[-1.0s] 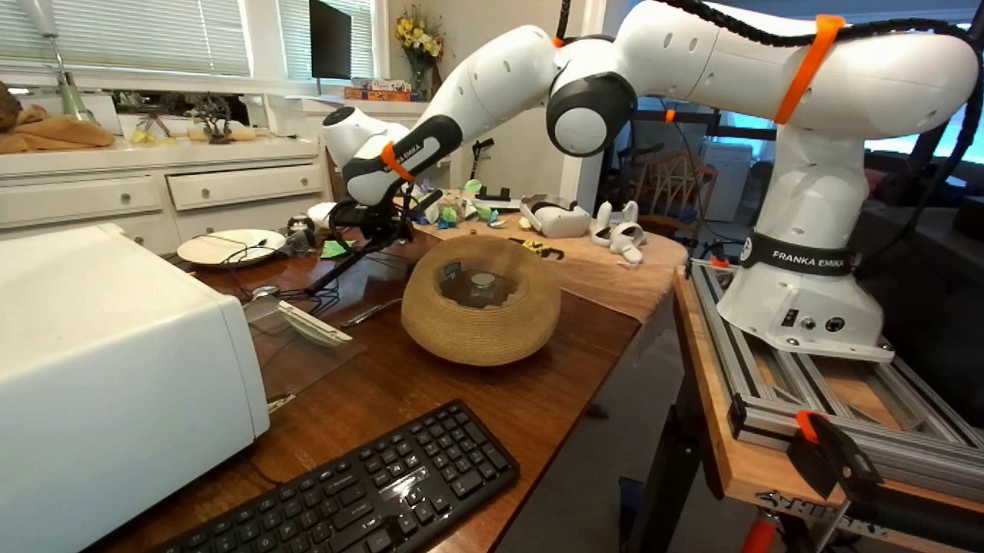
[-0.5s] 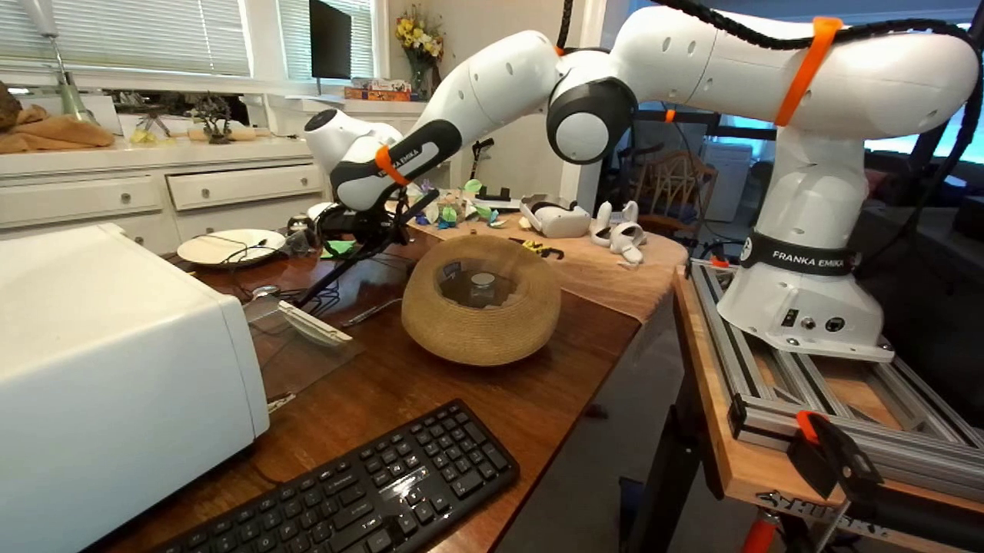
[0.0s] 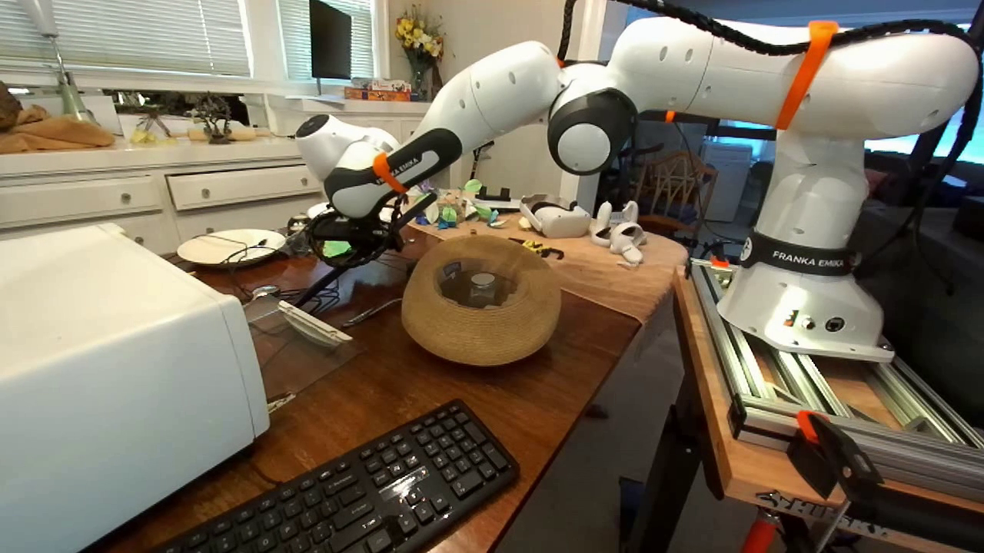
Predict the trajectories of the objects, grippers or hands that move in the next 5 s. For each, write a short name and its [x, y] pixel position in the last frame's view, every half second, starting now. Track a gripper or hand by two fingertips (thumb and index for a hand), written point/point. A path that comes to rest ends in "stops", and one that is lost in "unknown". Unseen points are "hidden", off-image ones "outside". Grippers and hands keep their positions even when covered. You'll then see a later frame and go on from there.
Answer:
long black rod: [367, 247] [360, 250] [358, 230] [357, 209] [355, 203] [352, 197] [357, 192] [380, 186] [397, 190] [411, 212] [411, 235]
glass toaster oven door: [288, 347] [288, 346] [283, 337] [279, 328] [254, 315] [227, 303] [208, 293] stops
human hand: outside outside outside outside outside outside outside [961, 109]/[955, 121] [962, 126]/[956, 138] [956, 162]/[945, 170] [951, 175]/[936, 185]
gripper: [384, 254]/[384, 254] [370, 264]/[370, 264] [376, 240]/[376, 240] [369, 224]/[369, 224] [359, 232]/[359, 232] [354, 232]/[354, 232] [381, 218]/[381, 218] [403, 205]/[403, 205] [425, 201]/[425, 201] [429, 225]/[429, 225] [427, 248]/[427, 248]

